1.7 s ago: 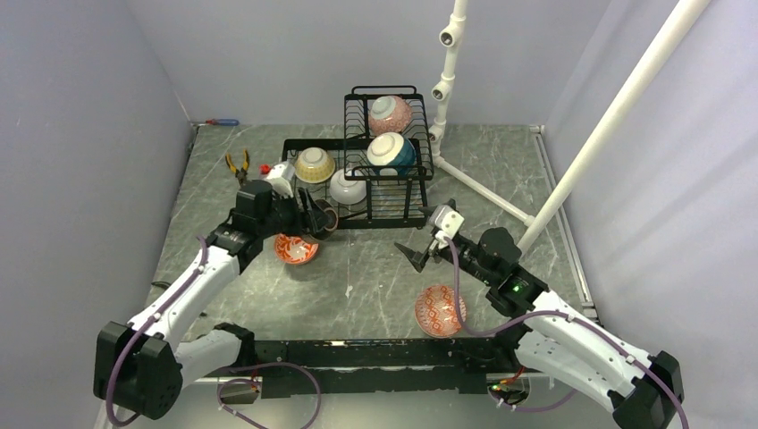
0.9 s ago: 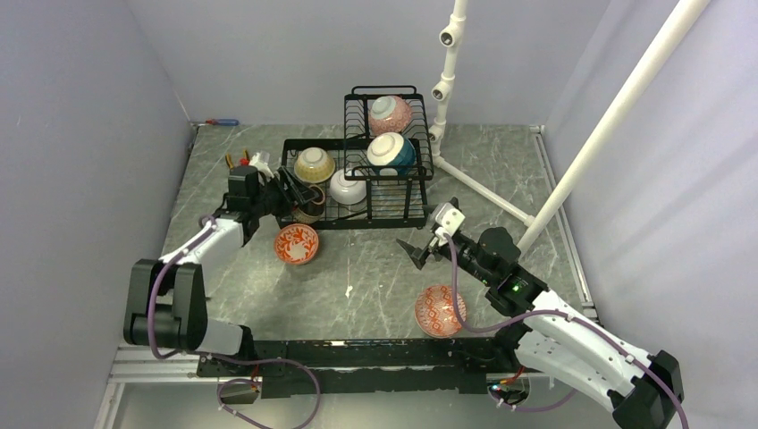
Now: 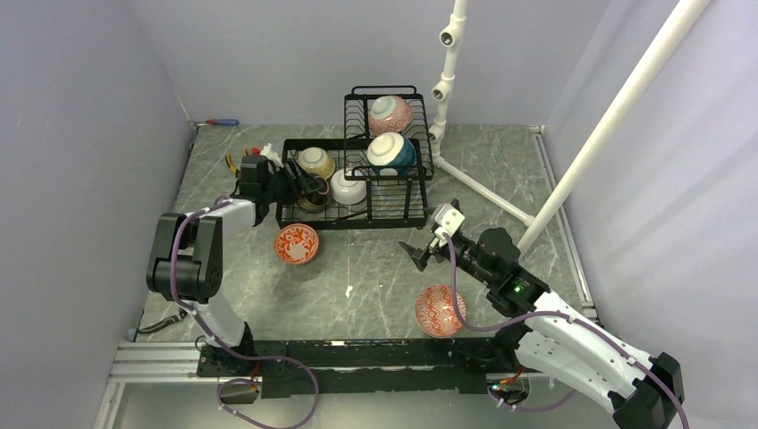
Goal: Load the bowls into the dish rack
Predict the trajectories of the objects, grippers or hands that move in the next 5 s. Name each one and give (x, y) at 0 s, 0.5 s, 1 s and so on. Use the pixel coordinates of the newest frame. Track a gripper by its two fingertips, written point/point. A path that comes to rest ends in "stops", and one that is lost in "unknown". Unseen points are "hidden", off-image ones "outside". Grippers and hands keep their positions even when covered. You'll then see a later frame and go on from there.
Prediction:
robot's left gripper: (308, 193)/(322, 185) (311, 189)/(325, 183) (306, 196)/(322, 187) (291, 206)/(316, 195) (288, 207)/(315, 197) (299, 204)/(321, 197) (311, 207)/(329, 200) (303, 214)/(327, 204) (294, 215)/(319, 206) (288, 198)/(314, 195) (292, 186)/(316, 198)

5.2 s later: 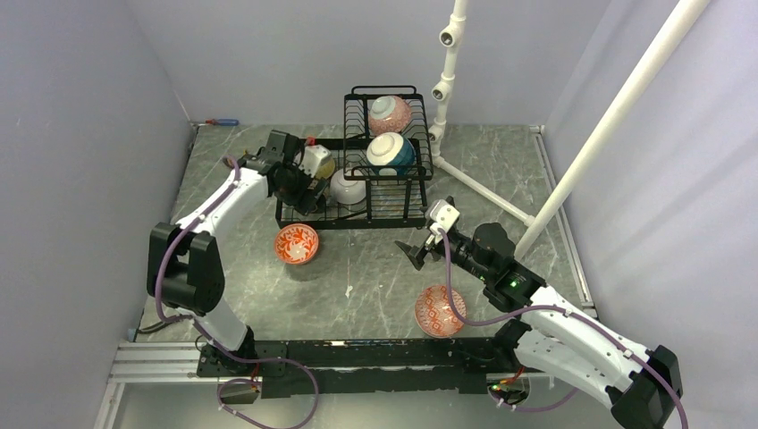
robot's left gripper: (288, 193)/(311, 210) (289, 186)/(311, 202) (291, 181)/(311, 193) (296, 177)/(311, 185) (292, 178)/(308, 182) (305, 166)/(314, 168) (306, 171)/(313, 172) (289, 175)/(315, 177) (295, 183)/(322, 194) (296, 175)/(322, 190) (305, 177)/(314, 182)

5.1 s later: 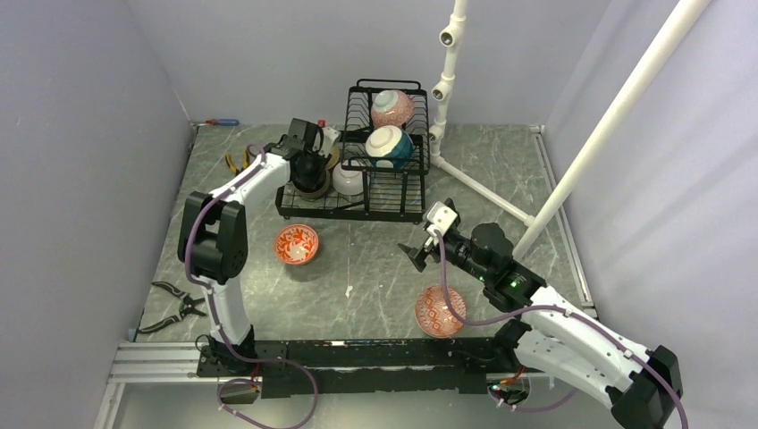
dark brown patterned bowl: (311, 181) (311, 180) (310, 179) (307, 188) (303, 198) (301, 215) stops
black wire dish rack: (359, 162) (359, 162) (359, 162) (356, 166) (353, 171) (351, 184) stops
orange and white floral bowl: (296, 244) (296, 244) (296, 244) (296, 249) (296, 253) (299, 275) (300, 279) stops
yellow bowl: (321, 155) (321, 155) (321, 155) (315, 162) (308, 169) (302, 185) stops
white bowl: (348, 179) (348, 179) (348, 179) (345, 185) (342, 191) (341, 203) stops
pink bowl: (392, 109) (392, 109) (392, 109) (385, 112) (378, 116) (371, 125) stops
teal and cream bowl: (390, 146) (390, 146) (390, 146) (387, 150) (385, 155) (385, 163) stops
robot's left gripper: (304, 177)/(314, 183) (304, 163)/(314, 167) (307, 157)/(321, 161) (308, 165)/(317, 166) (300, 179)/(307, 179) (296, 196)/(303, 194) (282, 207)/(303, 204) (281, 208)/(305, 204) (286, 207)/(310, 201) (292, 207)/(313, 200) (296, 207)/(311, 203)

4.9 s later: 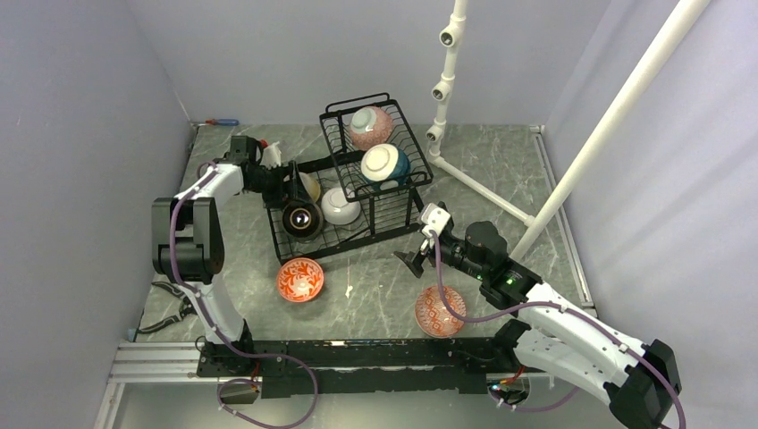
dark brown patterned bowl: (302, 219) (306, 227) (309, 231) (309, 231) (309, 232) (309, 232) (314, 238) (322, 238) stops
robot's left gripper: (293, 207)/(312, 202) (304, 209)/(314, 205) (322, 219)/(331, 215) (310, 212)/(321, 210) (311, 217)/(315, 217) (315, 216)/(318, 216) (319, 219)/(319, 219) (309, 223)/(319, 223) (304, 224)/(319, 247) (322, 222)/(321, 251) (320, 251)/(320, 252)

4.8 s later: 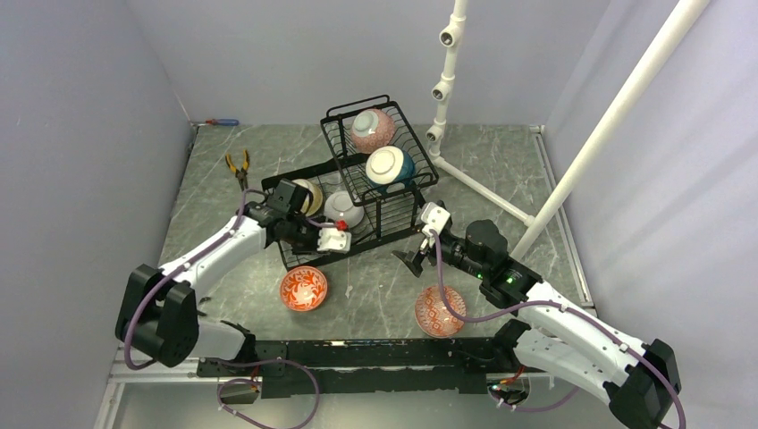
robot's left gripper: (323, 239)/(322, 251) (323, 248)/(323, 249) (336, 246)/(337, 246) (343, 225)/(343, 225) (341, 225)/(341, 225) (339, 227)/(339, 226) (325, 238)/(334, 229) (329, 234)/(329, 233) (325, 227)/(325, 227) (329, 225)/(329, 225) (324, 229)/(324, 229)
robot's right gripper: (393, 250)/(413, 217) (393, 250)/(413, 217) (393, 251)/(413, 217) (393, 250)/(413, 217) (393, 250)/(413, 217) (393, 251)/(413, 217) (393, 251)/(413, 218) (392, 252)/(411, 219) (391, 253)/(411, 219) (382, 264)/(393, 225) (382, 280)/(381, 238)

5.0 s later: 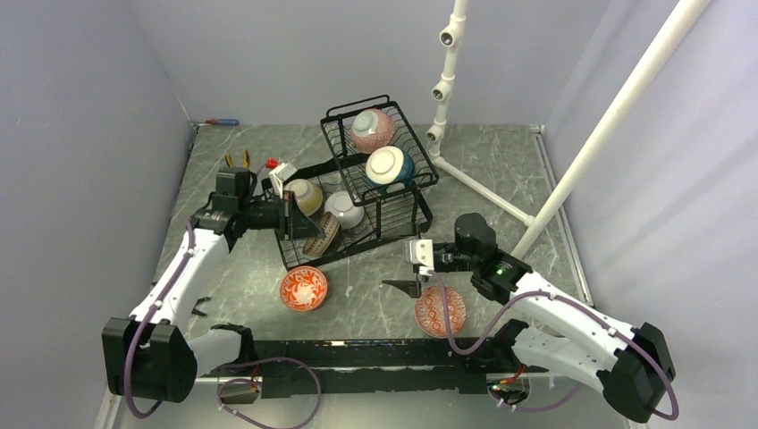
dark brown patterned bowl: (322, 236) (347, 275) (351, 278) (354, 281) (356, 281) (364, 276) (363, 265) (361, 260) (360, 256) (357, 258) (352, 257)
robot's left gripper: (324, 233)/(324, 233) (348, 273)/(348, 273) (363, 280)/(363, 280) (363, 278)/(363, 278) (356, 264)/(360, 270) (335, 244)/(349, 274) (335, 242)/(343, 281) (344, 238)/(351, 277) (354, 248)/(358, 275) (354, 251)/(357, 276) (343, 256)/(350, 279)
robot's right gripper: (382, 280)/(380, 238) (373, 295)/(363, 256) (366, 300)/(353, 263) (367, 293)/(357, 268) (370, 295)/(361, 270) (373, 291)/(368, 265) (368, 282)/(366, 255) (359, 273)/(358, 246) (358, 274)/(356, 247) (359, 275)/(357, 248) (359, 272)/(361, 231)

